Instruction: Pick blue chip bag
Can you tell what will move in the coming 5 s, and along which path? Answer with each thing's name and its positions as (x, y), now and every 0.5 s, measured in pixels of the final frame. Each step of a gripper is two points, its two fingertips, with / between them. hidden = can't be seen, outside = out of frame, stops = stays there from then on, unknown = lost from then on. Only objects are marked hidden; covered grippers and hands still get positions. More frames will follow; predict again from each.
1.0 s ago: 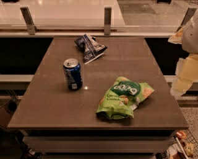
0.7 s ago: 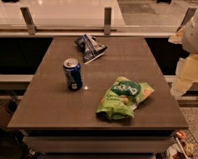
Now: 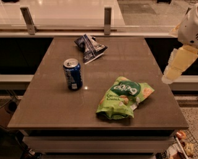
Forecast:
robot gripper with yellow fingers: (165, 81)/(170, 33) (148, 71)/(162, 31) (133, 61)/(151, 29) (124, 56)/(142, 28) (122, 55)/(140, 29) (111, 52)/(126, 29) (99, 52)/(114, 31) (91, 53)/(105, 33) (84, 55)/(97, 36) (80, 57)/(93, 38) (78, 57)/(89, 41)

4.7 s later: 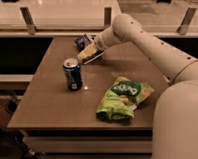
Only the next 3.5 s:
blue chip bag: (89, 48) (87, 48) (85, 48) (84, 48) (84, 48) (84, 48) (84, 48) (81, 40)
robot gripper with yellow fingers: (79, 57)/(91, 39) (78, 57)/(88, 43) (78, 56)/(84, 47) (79, 55)/(83, 49) (78, 55)/(82, 50) (78, 55)/(82, 50) (78, 55)/(82, 50) (78, 47)/(81, 42)

